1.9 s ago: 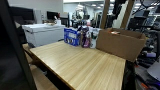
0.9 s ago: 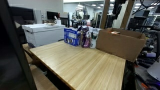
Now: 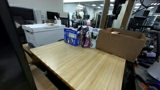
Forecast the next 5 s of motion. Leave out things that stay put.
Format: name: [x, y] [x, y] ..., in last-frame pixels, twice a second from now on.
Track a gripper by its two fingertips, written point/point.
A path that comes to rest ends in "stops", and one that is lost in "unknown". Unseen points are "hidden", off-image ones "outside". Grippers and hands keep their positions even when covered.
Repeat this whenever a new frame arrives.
gripper: [115, 19]/[113, 20] [117, 19]/[114, 20] [118, 20]/[114, 20] [119, 20]/[113, 19] [121, 22]/[114, 20] [124, 24]/[116, 22] [127, 26]/[119, 24] [127, 26]/[119, 23] [127, 27]/[119, 24] [125, 28]/[118, 26] [124, 30]/[117, 27]

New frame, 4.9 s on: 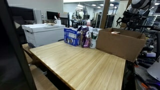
gripper: [124, 29]/[117, 27] [123, 32]/[116, 29] [122, 33]/[115, 30] [120, 34]/[113, 31] [119, 35]/[112, 33] [118, 36]/[111, 33] [118, 36]/[112, 33] [117, 36]/[113, 34] [117, 36]/[116, 36] [117, 35]/[117, 35] [118, 33]/[117, 33]

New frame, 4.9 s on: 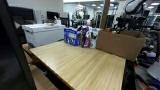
gripper: [117, 33]/[117, 33] [118, 31]/[118, 31] [119, 31]/[118, 31] [121, 32]/[117, 30] [122, 33]/[115, 30] [121, 34]/[115, 30] [120, 34]/[114, 30] stops

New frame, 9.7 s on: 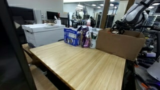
gripper: [117, 36]/[112, 32] [116, 35]/[113, 33] [115, 34]/[114, 33] [115, 34]/[114, 33] [115, 33]/[114, 33] [115, 33]/[115, 32] [116, 32]/[116, 32] [116, 31]/[116, 31] [117, 30]/[117, 30] [117, 30]/[116, 29] [118, 29]/[114, 27]

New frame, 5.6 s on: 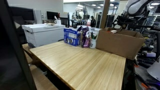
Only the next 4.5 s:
gripper: [120, 31]/[113, 28] [120, 34]/[114, 32] [119, 34]/[112, 32] [117, 34]/[111, 31] [116, 35]/[110, 32] [115, 35]/[109, 32] [114, 35]/[110, 33] [113, 34]/[112, 34] [113, 33]/[113, 33] [113, 32]/[113, 32]

